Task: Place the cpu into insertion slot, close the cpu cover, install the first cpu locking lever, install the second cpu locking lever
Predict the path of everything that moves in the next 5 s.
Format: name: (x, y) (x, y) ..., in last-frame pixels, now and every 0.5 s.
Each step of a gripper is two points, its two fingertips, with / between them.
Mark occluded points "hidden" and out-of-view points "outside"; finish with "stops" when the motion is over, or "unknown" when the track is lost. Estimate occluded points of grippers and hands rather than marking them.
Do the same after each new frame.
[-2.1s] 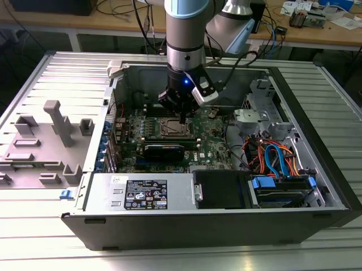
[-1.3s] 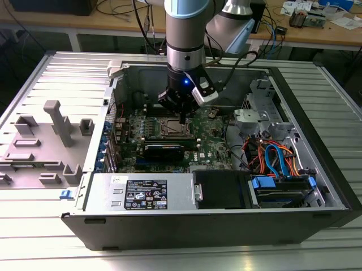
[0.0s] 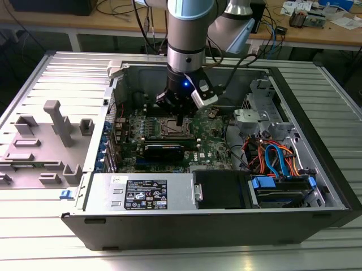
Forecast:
gripper: (180, 124)/(179, 124) (179, 124)/(179, 124) (179, 123)/(179, 123) (179, 125)/(179, 125) (180, 126)/(180, 126) (180, 127)/(180, 127) (180, 128)/(180, 128) (180, 128)/(180, 128) (180, 129)/(180, 129) (180, 131)/(180, 131) (176, 131)/(176, 131)

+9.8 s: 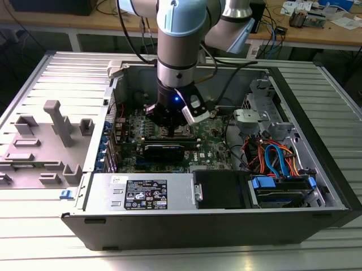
gripper: (171, 135)/(171, 135) (169, 135)/(169, 135) (168, 135)/(168, 135) (167, 134)/(166, 134) (166, 134)/(166, 134) (166, 134)/(166, 134) (166, 134)/(166, 134) (165, 134)/(165, 134) (162, 134)/(162, 134) stops

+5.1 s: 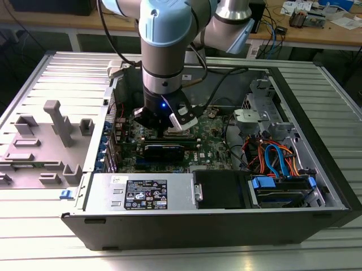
gripper: (161, 135)/(160, 135) (160, 134)/(160, 134) (159, 133)/(158, 133) (159, 132)/(159, 132) (159, 127)/(158, 127) (159, 124)/(159, 124) (161, 123)/(160, 123) (165, 123)/(165, 123) (172, 122)/(172, 122) stops

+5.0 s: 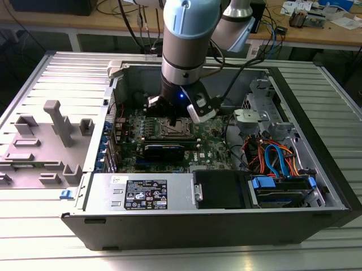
gripper: (173, 123)/(173, 123) (174, 127)/(173, 127) (173, 129)/(173, 129) (173, 130)/(172, 130) (170, 130)/(170, 130) (169, 132)/(168, 132) (167, 134)/(167, 134) (165, 136)/(164, 136) (162, 137)/(162, 137) stops

